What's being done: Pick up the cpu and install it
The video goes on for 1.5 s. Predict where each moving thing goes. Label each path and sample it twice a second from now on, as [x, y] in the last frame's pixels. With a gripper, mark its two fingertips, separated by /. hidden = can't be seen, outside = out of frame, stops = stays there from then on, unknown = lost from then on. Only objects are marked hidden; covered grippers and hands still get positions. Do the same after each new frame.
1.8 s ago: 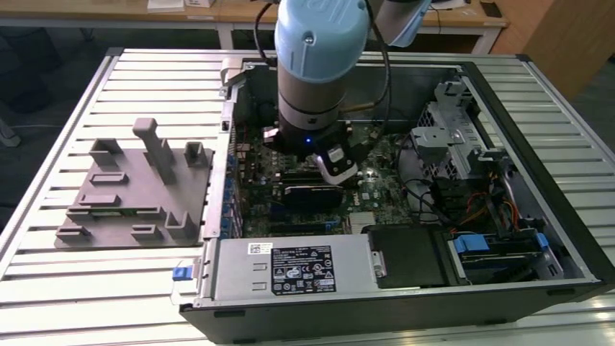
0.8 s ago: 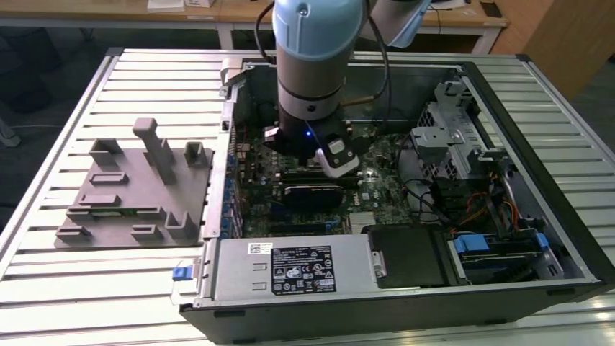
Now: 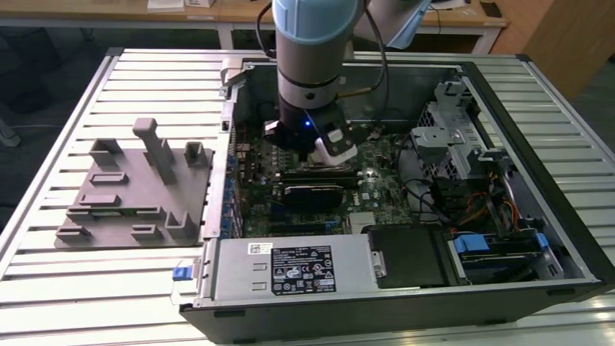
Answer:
gripper: [303, 157]/[303, 157] [304, 154]/[303, 154] [307, 150]/[307, 150] [314, 148]/[313, 148]

